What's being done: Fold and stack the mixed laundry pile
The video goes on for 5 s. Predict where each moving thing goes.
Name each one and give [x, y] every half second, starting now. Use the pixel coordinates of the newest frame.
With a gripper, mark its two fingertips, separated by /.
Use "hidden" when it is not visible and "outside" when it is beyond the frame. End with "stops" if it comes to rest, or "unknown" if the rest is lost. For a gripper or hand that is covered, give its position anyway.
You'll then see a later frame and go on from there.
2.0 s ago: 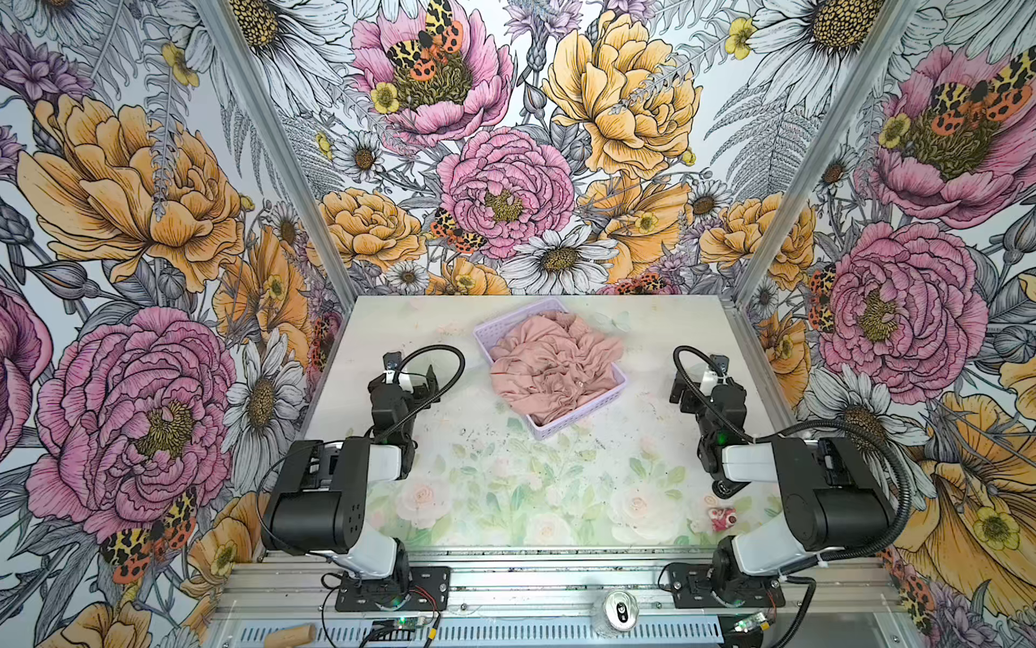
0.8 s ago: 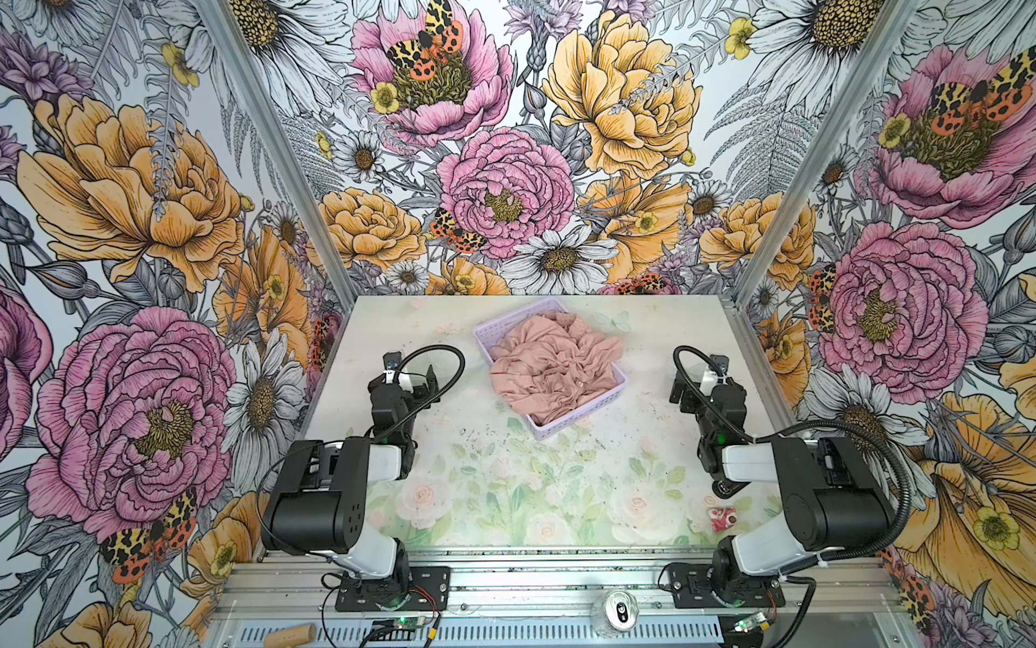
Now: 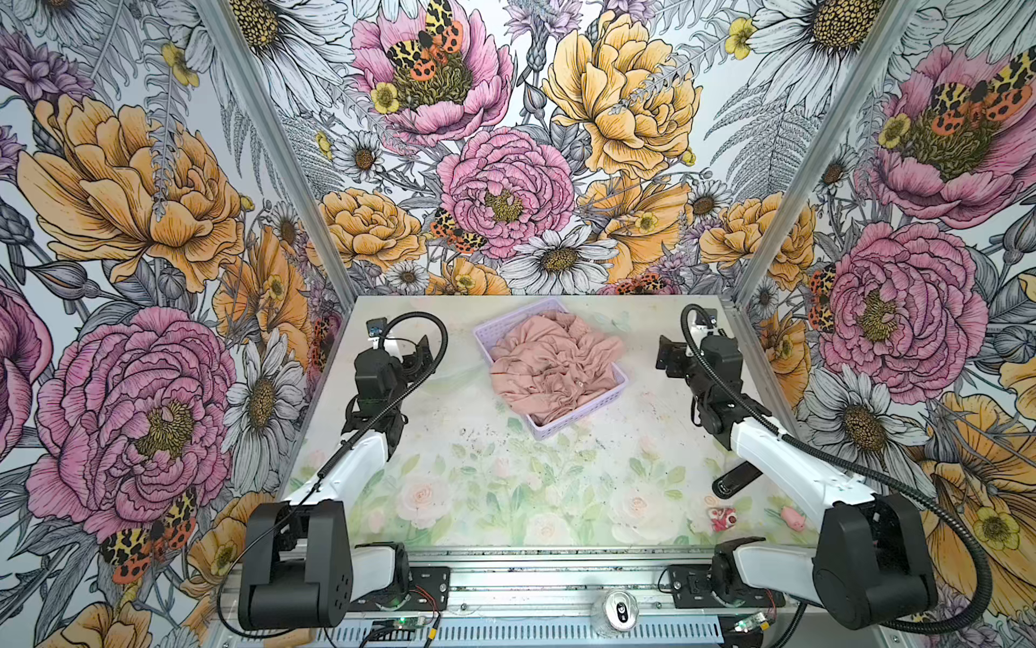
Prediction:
lavender plastic basket: [550, 368] [550, 368] [550, 368] [551, 368] [631, 350] [696, 336] [709, 331] stops
pink T-shirt with pixel print: [554, 364] [554, 364] [554, 364] [556, 363] [638, 346] [705, 334] [715, 330] [712, 326] [710, 322] [707, 318] [672, 283]
left gripper: [380, 339]/[427, 335] [434, 361]/[456, 368] [438, 363]/[458, 370] [440, 366]/[460, 372] [443, 367]/[461, 375] [445, 365]/[463, 373] [446, 364]/[464, 373] [450, 364]/[468, 373] [452, 364]/[471, 373] [455, 364]/[474, 373] [449, 359]/[469, 365]
right gripper: [659, 340]/[699, 337] [521, 415]/[537, 400] [521, 418]/[533, 407] [523, 420]/[529, 414] [593, 392]/[597, 388] [647, 367]/[650, 363] [656, 358]/[660, 352] [670, 331]/[679, 319] [694, 303]/[701, 295] [719, 275]/[722, 271] [692, 209]/[695, 204]

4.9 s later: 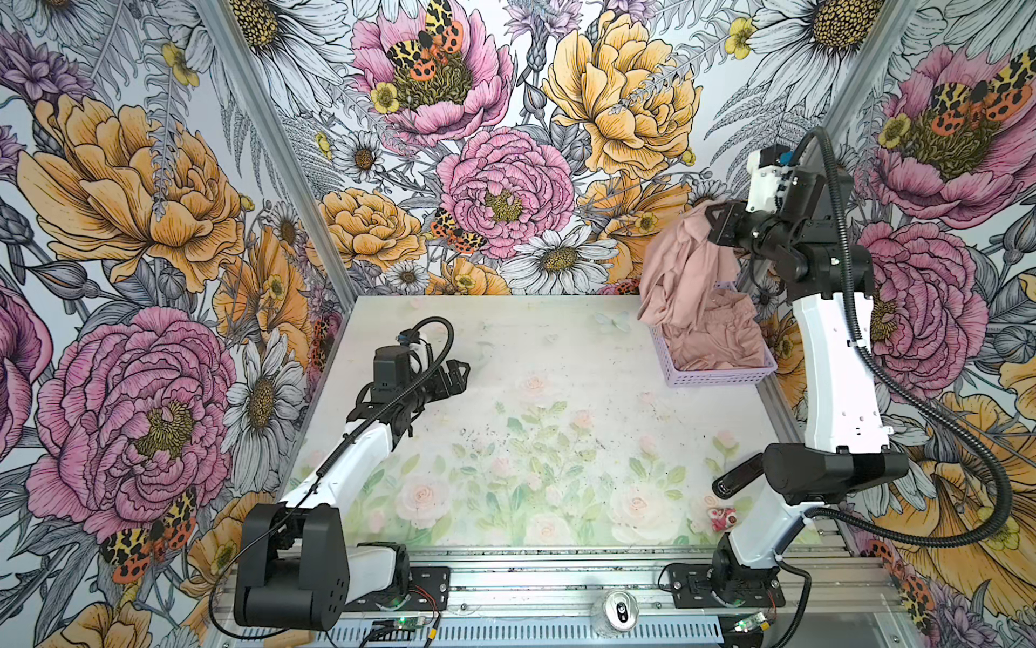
pink T-shirt with pixel print: [688, 279] [610, 299] [521, 386] [526, 411] [530, 436] [531, 441] [524, 435] [522, 437] [521, 434] [521, 419] [553, 360]
left gripper: [452, 360]/[471, 366] [438, 356]/[458, 360] [408, 353]/[434, 355] [462, 371]/[479, 379] [517, 389]/[524, 403] [524, 402]/[527, 410] [519, 354]/[522, 359] [514, 348]/[517, 353] [506, 347]/[509, 352] [484, 325]/[489, 329] [505, 268]/[510, 271]
right gripper: [707, 212]/[711, 207] [628, 196]/[631, 191] [547, 254]/[550, 249] [577, 299]/[583, 288] [606, 343]/[617, 326] [609, 357]/[621, 338] [589, 364]/[602, 345] [549, 391]/[558, 374] [564, 380]/[567, 376] [585, 355]/[586, 350] [628, 293]/[630, 288]

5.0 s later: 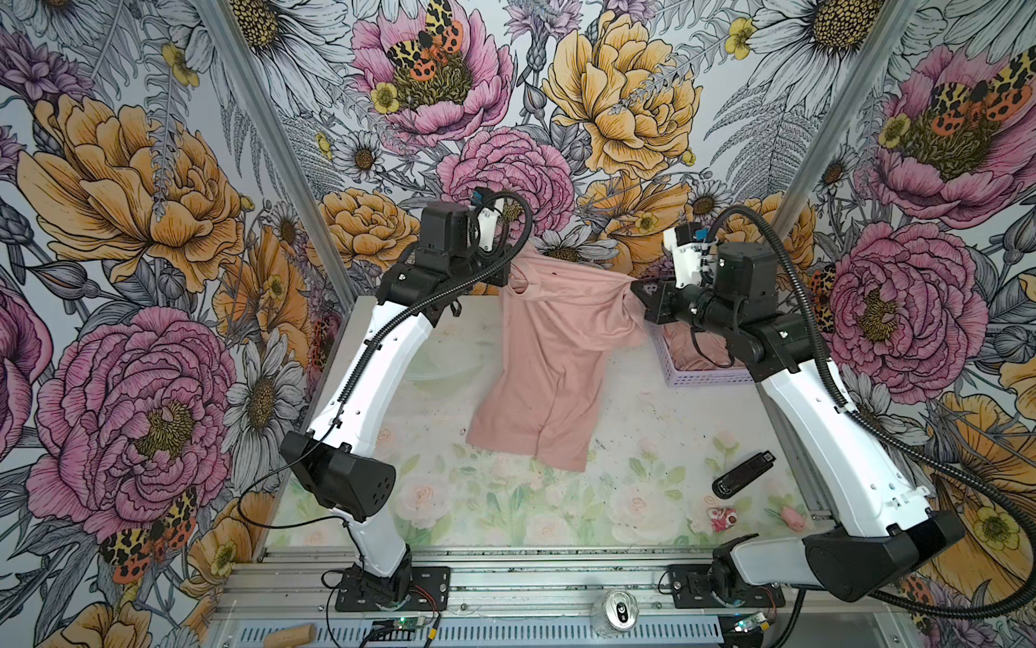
pink T-shirt with pixel print: [555, 356] [492, 313] [504, 353] [540, 406] [550, 390] [553, 375] [569, 364] [576, 370] [586, 379] [592, 378] [595, 371]
left gripper: [507, 264]/[512, 267] [465, 207]/[469, 209] [521, 239]/[527, 246] [523, 308]/[531, 326] [503, 390]/[510, 412] [513, 423]/[516, 444] [492, 422]/[495, 440] [444, 393]/[463, 400] [531, 412]/[543, 428] [576, 427]/[582, 442] [563, 427]/[566, 432]
right gripper: [631, 288]/[633, 283] [549, 329]/[550, 326] [531, 343]/[533, 340] [543, 352]/[544, 349] [564, 319]/[566, 316] [573, 295]/[575, 292] [597, 279]/[599, 276] [622, 263]/[623, 258] [619, 260]/[621, 256] [624, 249]/[625, 246] [640, 243]/[642, 238]

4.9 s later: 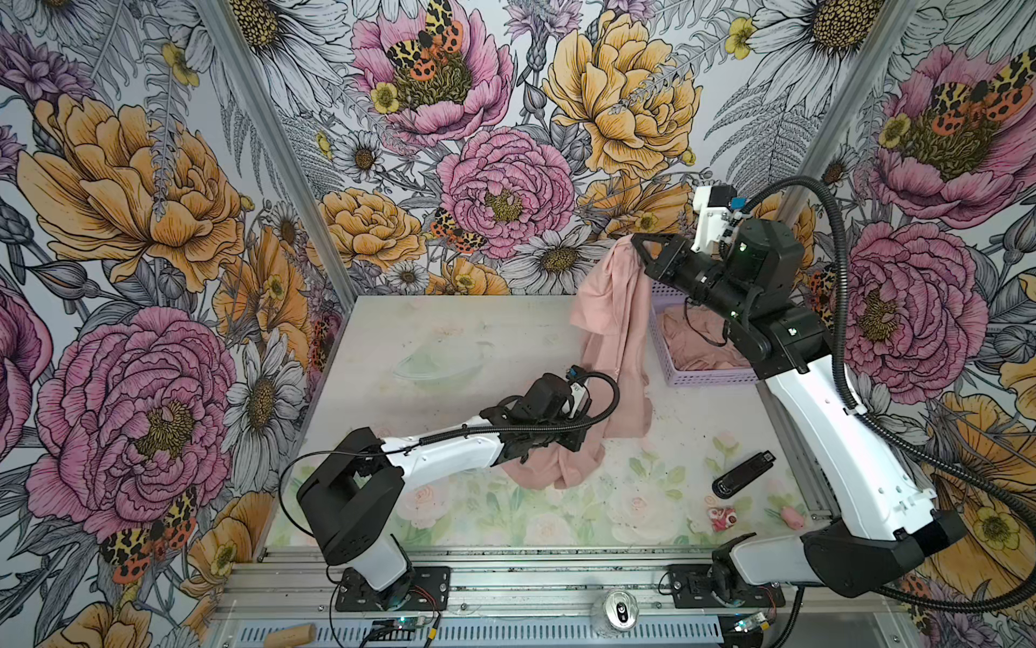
pink T-shirt with pixel print: [594, 373] [597, 367] [550, 369] [546, 396] [553, 397] [560, 393] [567, 389] [568, 389] [558, 387] stops
left gripper: [580, 433]/[583, 437] [497, 405]/[501, 409] [446, 323]/[451, 326] [443, 319]/[458, 334] [462, 339]/[473, 357] [483, 360]/[489, 380] [504, 381]/[505, 404] [495, 396]/[497, 405] [448, 377]/[452, 381] [428, 363]/[433, 368] [434, 391]/[439, 404]
right gripper: [631, 240]/[633, 235] [677, 255]/[680, 251] [655, 238]/[658, 233] [607, 278]/[620, 262] [614, 316]/[625, 301] [629, 351]/[636, 341] [644, 386]/[648, 380] [646, 390]/[649, 386] [651, 386]/[655, 381] [650, 375]/[653, 370] [647, 373]/[650, 368]

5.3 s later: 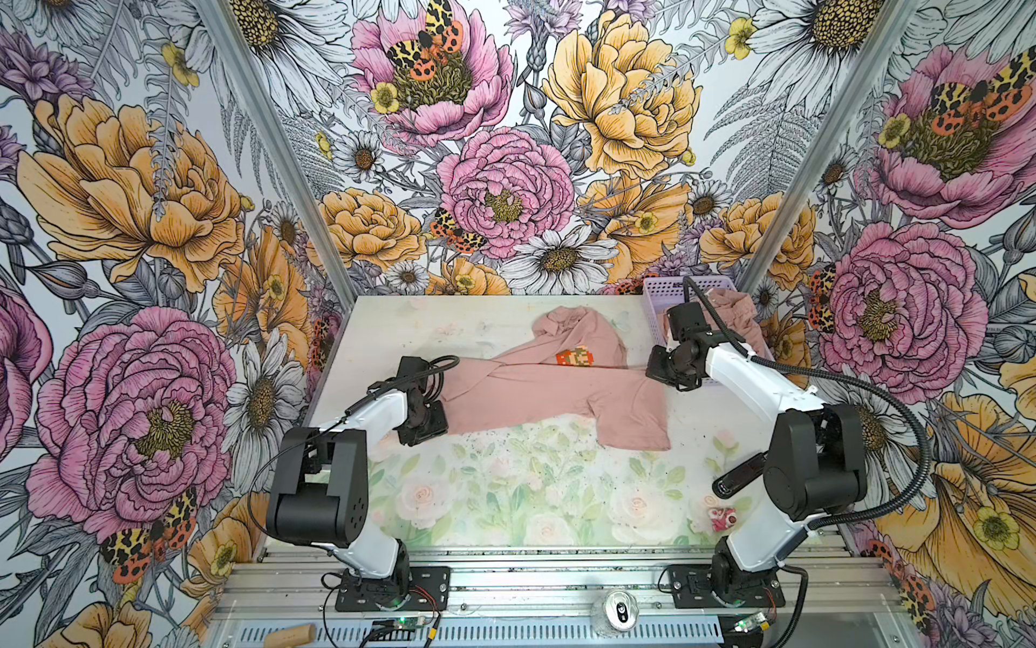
pink T-shirt with pixel print: [552, 382] [552, 382] [550, 381] [547, 380] [543, 378] [536, 375] [533, 374] [532, 374] [533, 364] [544, 329] [539, 313]
left gripper: [439, 415]/[444, 433] [431, 421]/[434, 426] [424, 412]/[428, 417] [418, 404]/[421, 407] [410, 394]/[413, 397] [400, 382]/[403, 385] [395, 376]/[399, 379] [397, 376]/[400, 379] [393, 364]/[396, 368] [371, 309]/[374, 312] [330, 227]/[333, 230]
right gripper: [646, 374]/[649, 369] [646, 374]/[649, 369] [648, 375]/[651, 371] [650, 377]/[653, 372] [647, 385]/[651, 376] [636, 403]/[644, 385] [628, 406]/[636, 387] [630, 394]/[634, 388] [656, 353]/[659, 348] [720, 249]/[723, 244] [783, 180]/[787, 175]

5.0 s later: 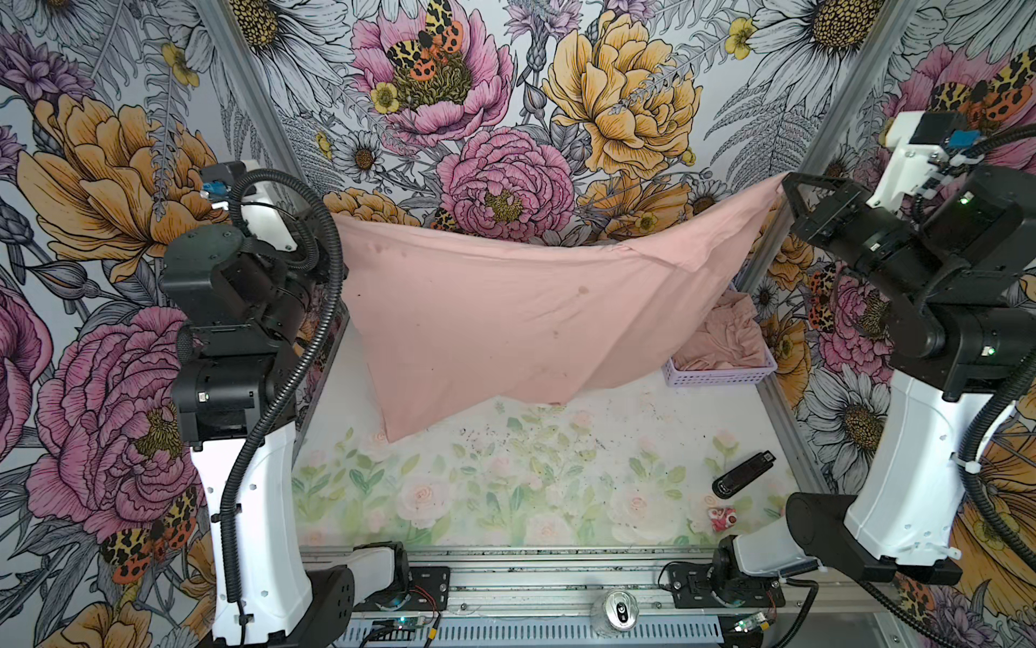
pink T-shirt with pixel print: [539, 313] [547, 315] [540, 253] [548, 236] [538, 346] [539, 378] [540, 396] [537, 405] [534, 415] stops
left gripper: [330, 227]/[333, 230] [349, 178]/[352, 181] [357, 159]/[361, 162] [354, 200]/[358, 203] [401, 370]/[405, 373] [403, 432]/[406, 435] [397, 461]/[400, 464] [397, 466]/[401, 470] [398, 471]/[401, 475] [403, 455]/[407, 458] [405, 449]/[408, 452]
right gripper: [783, 180]/[787, 175] [765, 142]/[768, 137] [761, 118]/[764, 113] [763, 161]/[766, 157] [687, 354]/[691, 351] [688, 421]/[692, 418] [703, 466]/[706, 461] [703, 460]/[706, 456] [703, 455]/[706, 450] [684, 420]/[687, 415] [669, 410]/[672, 405]

